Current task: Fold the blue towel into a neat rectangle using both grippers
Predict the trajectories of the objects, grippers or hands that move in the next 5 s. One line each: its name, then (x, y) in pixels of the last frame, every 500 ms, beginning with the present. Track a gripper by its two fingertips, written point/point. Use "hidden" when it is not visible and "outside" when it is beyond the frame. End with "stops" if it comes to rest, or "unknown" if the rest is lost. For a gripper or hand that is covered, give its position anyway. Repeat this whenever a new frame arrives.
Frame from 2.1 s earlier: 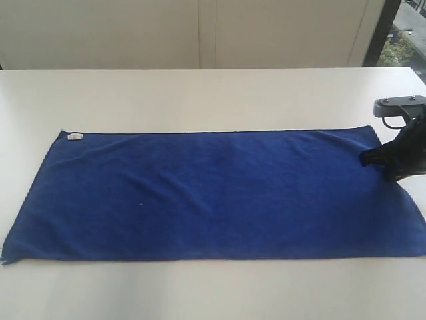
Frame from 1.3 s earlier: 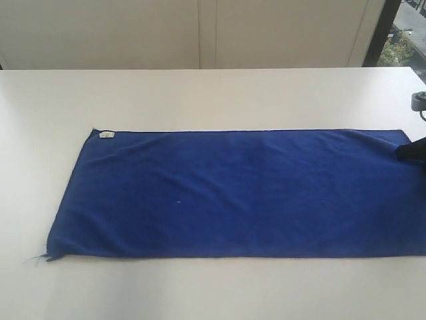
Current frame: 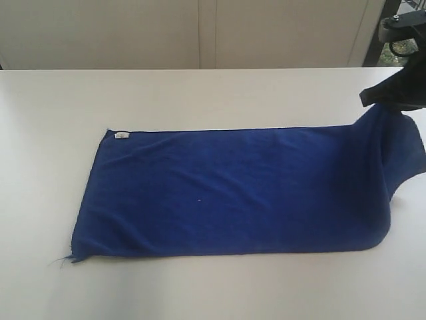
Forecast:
blue towel: (244, 189) (224, 187) (204, 185) (192, 185) (184, 185) (178, 187) (174, 192) stops
robot's right gripper: (392, 109)/(393, 109) (332, 82)/(333, 82) (268, 61)/(270, 60) (214, 64)/(215, 64) (175, 72)/(176, 72) (145, 79)/(146, 78) (117, 123)/(118, 122) (89, 141)/(90, 141) (96, 171)/(97, 170) (88, 180)/(106, 172) (76, 159)/(95, 150)

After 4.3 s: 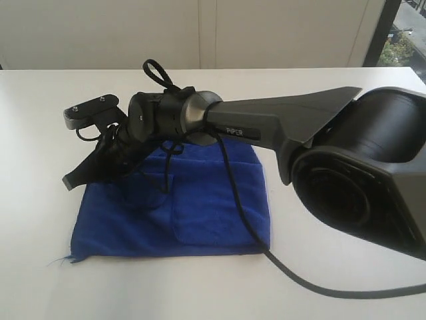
blue towel: (173, 195) (173, 195) (173, 195) (173, 195) (173, 195) (173, 195) (180, 193) (198, 194) (216, 194) (230, 206) (230, 207)
robot's right gripper: (93, 178)/(102, 173) (83, 170)/(101, 162) (94, 150)/(111, 141) (153, 145)/(153, 145) (208, 122)/(208, 122) (226, 136)/(226, 136) (238, 142)/(238, 142) (277, 151)/(277, 151) (293, 169)/(293, 169) (320, 202)/(320, 202) (273, 132)/(273, 132)

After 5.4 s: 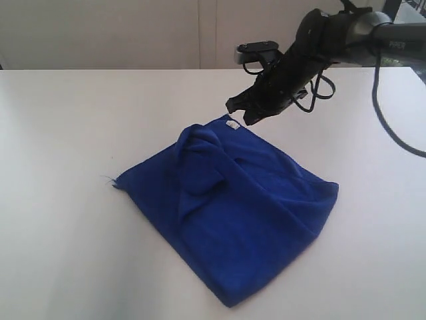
blue towel: (230, 207) (244, 194) (257, 181) (266, 174) (270, 173) (274, 171) (274, 171) (274, 171) (268, 179) stops
robot's right gripper: (247, 123)/(247, 123) (231, 134)/(232, 134) (280, 127)/(280, 127) (310, 128)/(310, 128) (314, 99)/(314, 99) (256, 129)/(256, 129) (226, 184)/(226, 184) (211, 213)/(211, 213) (186, 223)/(186, 223) (177, 216)/(177, 216) (198, 214)/(198, 214)

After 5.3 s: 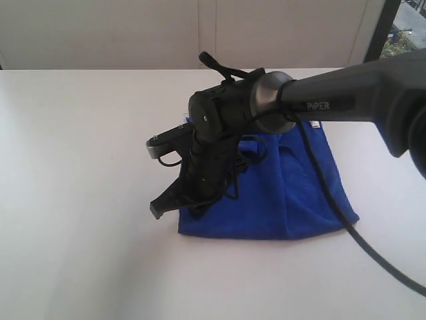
blue towel: (266, 181) (245, 195) (232, 202) stops
robot's right gripper: (192, 217)/(192, 217) (165, 226)/(165, 226) (154, 248)/(154, 248) (151, 244)/(151, 244) (201, 153)/(201, 153) (262, 127)/(262, 127) (253, 137)/(261, 140) (251, 144)/(252, 144) (221, 136)/(221, 136) (196, 151)/(199, 150) (192, 134)/(202, 132)

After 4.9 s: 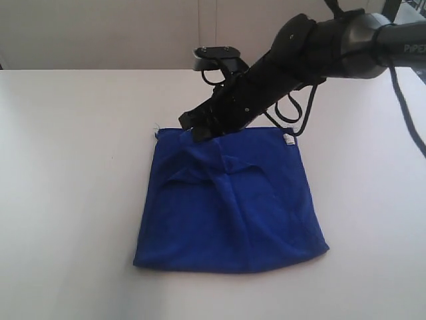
robot's left gripper: outside outside outside outside outside outside (98, 140)/(100, 139) (172, 148)/(174, 147) (176, 149)/(178, 148) (186, 147)/(187, 146) (186, 146)/(195, 141)
robot's right gripper: (193, 139)/(202, 137) (215, 125)/(225, 125) (209, 149)/(218, 150) (213, 144)/(214, 144) (248, 109)/(249, 109) (288, 102)/(289, 102) (288, 100)/(289, 100) (299, 102)/(300, 102) (309, 116)/(310, 116) (322, 132)/(322, 132) (324, 133)/(325, 133)

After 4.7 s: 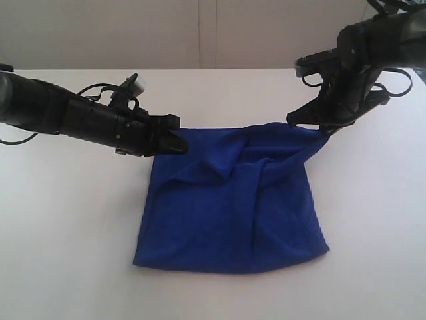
blue towel: (234, 201) (234, 201) (234, 201) (234, 201) (234, 201) (234, 201) (234, 201) (234, 198) (234, 189) (232, 180) (233, 173)
robot's left gripper: (187, 152)/(188, 151) (185, 145)/(199, 138) (201, 146)/(213, 140) (212, 155)/(224, 150) (211, 158)/(223, 154) (217, 167)/(227, 163) (221, 174)/(222, 173) (215, 163)/(217, 162) (195, 123)/(197, 123) (157, 87)/(159, 88) (150, 82)/(152, 82)
robot's right gripper: (324, 133)/(325, 133) (325, 133)/(325, 133) (325, 133)/(325, 133) (325, 133)/(325, 133) (325, 133)/(325, 133) (325, 133)/(325, 133) (325, 133)/(325, 133) (324, 128)/(325, 127) (320, 101)/(321, 101) (312, 79)/(312, 79) (327, 63)/(328, 63)

